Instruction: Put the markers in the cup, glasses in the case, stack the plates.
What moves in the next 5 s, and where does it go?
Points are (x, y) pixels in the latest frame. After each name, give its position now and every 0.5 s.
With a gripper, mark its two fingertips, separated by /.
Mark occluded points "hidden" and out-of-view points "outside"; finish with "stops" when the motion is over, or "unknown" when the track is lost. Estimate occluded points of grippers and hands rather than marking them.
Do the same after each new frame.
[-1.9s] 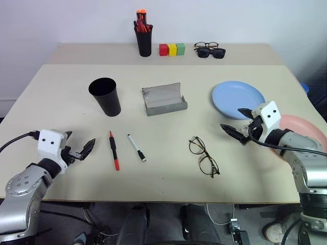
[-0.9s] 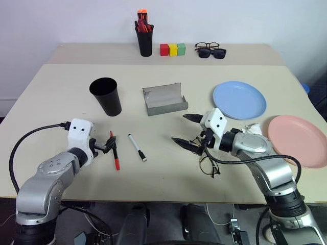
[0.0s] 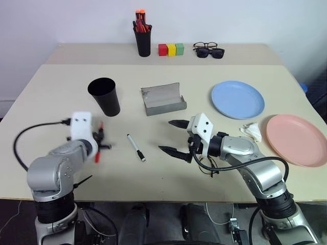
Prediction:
red and black marker: (99, 142) (90, 91) (92, 67) (109, 93) stops
white marker with black cap: (136, 148) (136, 148) (136, 148) (136, 148) (136, 148) (136, 148) (146, 144) (155, 141) (158, 140) (158, 140) (155, 141)
left gripper: (99, 134)/(102, 134) (87, 81)/(91, 81) (87, 56)/(92, 56) (88, 74)/(113, 76) (110, 112)/(134, 119) (122, 137)/(142, 141) (126, 139)/(133, 140) (130, 128)/(139, 132) (138, 129)/(156, 137) (145, 128)/(162, 130) (145, 132)/(150, 134)
right gripper: (158, 146)/(168, 122) (151, 134)/(162, 110) (146, 126)/(159, 102) (146, 126)/(158, 102) (149, 128)/(161, 104) (148, 131)/(160, 107) stops

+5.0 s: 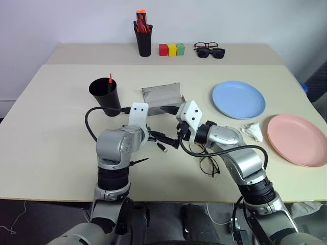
white marker with black cap: (155, 141) hidden (123, 132) (125, 136) (130, 128) (94, 40) hidden hidden hidden hidden hidden
grey glasses case: (163, 100) (163, 100) (163, 100) (163, 100) (163, 100) (160, 99) (160, 99) (160, 99) (161, 100) (158, 105) (157, 120)
left gripper: (145, 132)/(150, 134) (127, 122)/(131, 124) (132, 129)/(135, 130) (132, 136)/(136, 138) (137, 122)/(139, 125) (92, 35)/(98, 35) (87, 54)/(105, 55) (120, 73)/(138, 83) (147, 95)/(160, 108) (153, 114)/(156, 117) (148, 127)/(151, 133)
right gripper: (148, 131)/(160, 108) (148, 131)/(160, 108) (148, 131)/(160, 108) (146, 131)/(158, 107) (149, 130)/(162, 107) (145, 115)/(159, 92) (147, 114)/(162, 93) (157, 114)/(172, 93) (165, 118)/(180, 96) (171, 122)/(187, 102) (192, 137)/(206, 120)

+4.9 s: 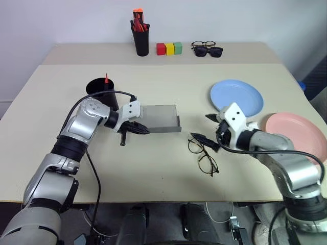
grey glasses case: (157, 119) (156, 124) (156, 124) (156, 124) (156, 124) (156, 124) (156, 124) (156, 126) (156, 134) (156, 138) (156, 138)
round thin-framed glasses: (202, 155) (202, 155) (203, 154) (184, 140) (164, 127) (157, 126) (158, 129) (158, 130) hidden hidden hidden
blue plate: (235, 98) (235, 98) (235, 98) (235, 98) (235, 98) (235, 98) (235, 98) (235, 98) (235, 98) (234, 98) (242, 91)
left gripper: (147, 128)/(150, 133) (153, 122)/(154, 136) (151, 141)/(154, 158) (134, 142)/(140, 156) (118, 142)/(127, 153) (118, 131)/(124, 137) (143, 106)/(146, 109) (156, 102)/(158, 104) (153, 121)/(155, 124) (153, 122)/(155, 125) (157, 115)/(159, 117)
right gripper: (190, 133)/(205, 115) (198, 152)/(213, 137) (203, 151)/(208, 145) (183, 137)/(188, 133) (163, 124)/(167, 121) (154, 122)/(159, 109) (166, 134)/(172, 114) (175, 141)/(182, 121) (186, 133)/(195, 116) (208, 119)/(214, 109) (225, 109)/(228, 103)

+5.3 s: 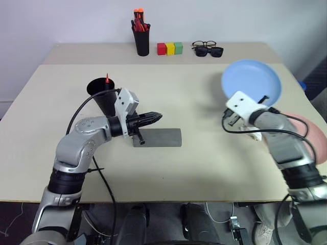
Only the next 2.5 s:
blue plate: (251, 84) (299, 125) (296, 135) stops
crumpled white tissue: (249, 129) (249, 129) (249, 129) (252, 131) (268, 136) (284, 140)
left gripper: (160, 114)/(162, 116) (175, 108)/(177, 110) (178, 108)/(180, 110) (173, 113)/(174, 115) (155, 114)/(157, 116) (137, 116)/(139, 118)
right gripper: (232, 105)/(235, 99) (273, 135)/(278, 128) (249, 132)/(259, 121) (241, 128)/(248, 124) (242, 116)/(253, 109) (242, 104)/(258, 94)

